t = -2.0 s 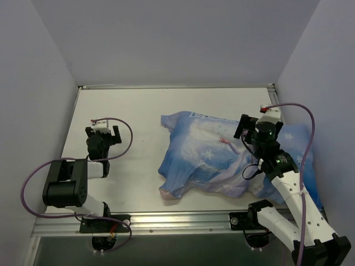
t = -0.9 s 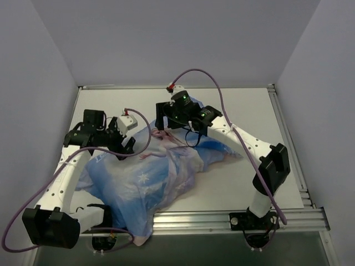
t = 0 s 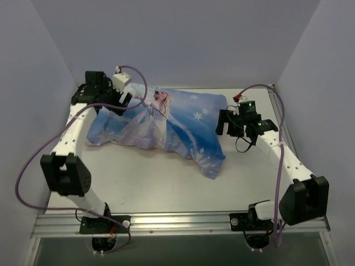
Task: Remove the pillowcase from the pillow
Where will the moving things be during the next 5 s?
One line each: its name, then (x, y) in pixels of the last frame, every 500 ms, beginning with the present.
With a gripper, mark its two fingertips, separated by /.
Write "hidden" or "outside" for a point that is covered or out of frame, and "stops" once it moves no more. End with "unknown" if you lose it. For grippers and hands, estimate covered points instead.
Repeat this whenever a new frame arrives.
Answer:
blue and pink pillowcase: (164, 125) (162, 120) (163, 120) (158, 133) (160, 154) (155, 146) (153, 143) (150, 144) (134, 144) stops
robot's left gripper: (111, 98)/(126, 109) (77, 151)/(93, 158) (91, 133)/(100, 135) (74, 113)/(74, 113) (51, 95)/(51, 95) (93, 111)/(109, 115) (136, 99)/(150, 113) (125, 123)/(137, 135) (139, 111)/(151, 127) (150, 129)/(155, 136) (145, 124)/(145, 124)
robot's right gripper: (216, 130)/(233, 131) (198, 162)/(215, 161) (203, 165)/(204, 165) (213, 116)/(213, 116) (254, 89)/(254, 89) (213, 128)/(228, 131) (203, 110)/(212, 111) (197, 134)/(203, 135) (184, 143)/(193, 143) (171, 134)/(180, 135) (184, 152)/(184, 152)

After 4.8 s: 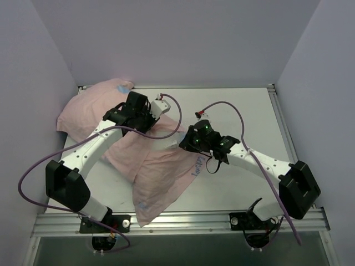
blue and pink pillowcase: (133, 145) (134, 147) (135, 147) (136, 146) (135, 145) (132, 147) (130, 157) (137, 156) (144, 152) (135, 157) (128, 159)
white pillow: (130, 136) (133, 137) (135, 137) (136, 137) (136, 138) (133, 143) (131, 151) (138, 150) (146, 147) (137, 152) (130, 153)
robot's left gripper: (150, 129)/(150, 129) (138, 119)/(141, 122) (167, 124)/(175, 143) (173, 135)/(179, 151) (170, 134)/(170, 134) (166, 140)/(167, 140) (169, 142)/(169, 142) (166, 145)/(166, 145) (153, 145)/(153, 145) (179, 126)/(186, 144) (179, 137)/(184, 154)
robot's right gripper: (179, 145)/(179, 145) (192, 163)/(192, 163) (192, 162)/(192, 162) (193, 161)/(193, 161) (202, 145)/(202, 145) (200, 125)/(200, 125) (190, 110)/(190, 110) (200, 131)/(200, 131) (211, 134)/(211, 134) (196, 142)/(196, 142) (197, 142)/(197, 142)

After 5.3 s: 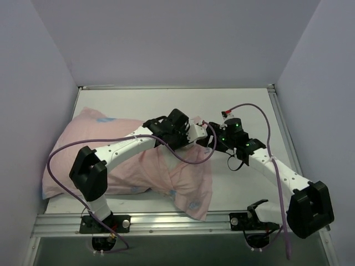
blue and pink pillowcase: (126, 160) (125, 159) (121, 157) (115, 157) (111, 161) (110, 165) (108, 166) (107, 166) (115, 160) (152, 139) (155, 129)
white pillow: (129, 154) (127, 153) (126, 151) (123, 150) (125, 149) (123, 155) (119, 157) (117, 158) (126, 153) (160, 136) (160, 126)
robot's left gripper: (180, 146)/(180, 146) (177, 137)/(177, 137) (173, 132)/(173, 132) (162, 119)/(162, 120) (153, 104)/(153, 105) (163, 121)/(163, 121) (163, 122)/(163, 122) (151, 112)/(163, 127) (86, 169)/(91, 172) (121, 107)/(127, 112) (116, 138)/(125, 156)
robot's right gripper: (197, 141)/(207, 144) (178, 145)/(187, 149) (177, 147)/(182, 149) (194, 154)/(194, 154) (190, 150)/(191, 151) (188, 129)/(203, 126) (163, 151)/(174, 144) (162, 154)/(162, 154) (172, 149)/(173, 149) (167, 164)/(168, 165) (149, 151)/(150, 151)

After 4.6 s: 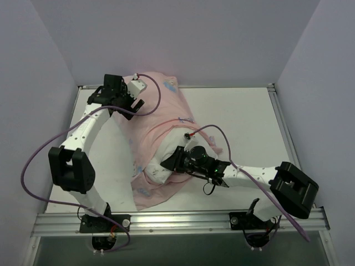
blue and pink pillowcase: (160, 136) (154, 128) (149, 119) (145, 113) (144, 115) (140, 121) (135, 122) (120, 136) (111, 146) (110, 148) (115, 150)
white pillow: (164, 132) (160, 124) (157, 121) (159, 127) (162, 137) (161, 146) (160, 146) (153, 148) (149, 150) (149, 150) (155, 149)
robot's left gripper: (120, 102)/(133, 114) (119, 146)/(127, 163) (129, 155)/(129, 155) (124, 128)/(125, 128) (108, 133)/(119, 140) (159, 105)/(166, 124) (182, 124)/(183, 124) (153, 106)/(153, 106) (130, 107)/(130, 107) stops
robot's right gripper: (161, 165)/(162, 165) (148, 150)/(149, 150) (149, 148)/(150, 148) (179, 160)/(180, 160) (190, 176)/(191, 176) (184, 189)/(185, 189) (185, 189)/(186, 189) (189, 184)/(190, 184) (189, 177)/(193, 177) (172, 134)/(188, 131) (166, 147)/(174, 143)

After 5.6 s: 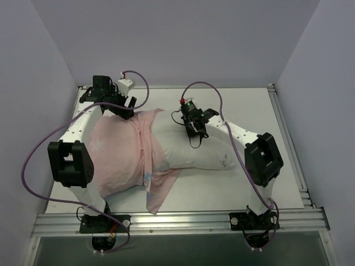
blue and pink pillowcase: (128, 154) (132, 148) (136, 143) (139, 139) (141, 131) (136, 121) (116, 115) (84, 131) (72, 139) (93, 138) (102, 142)
white pillow: (171, 144) (175, 141) (179, 138) (183, 135) (196, 132) (208, 129) (211, 127) (226, 136) (229, 141) (217, 141) (215, 142)
robot's left gripper: (120, 106)/(133, 115) (76, 148)/(91, 157) (93, 162)/(103, 169) (91, 155)/(91, 155) (74, 143)/(74, 143) (39, 102)/(39, 102) (1, 88)/(1, 88) outside (4, 71)/(4, 71) (92, 85)/(109, 95) (92, 127)/(109, 137)
robot's right gripper: (192, 134)/(193, 134) (197, 133)/(198, 133) (198, 132)/(199, 132) (207, 128)/(208, 127) (218, 124)/(219, 124) (238, 121)/(239, 122) (247, 122)/(248, 122) (263, 124)/(264, 124) (268, 124)/(269, 124) (253, 122)/(262, 123) (244, 118)/(264, 121)

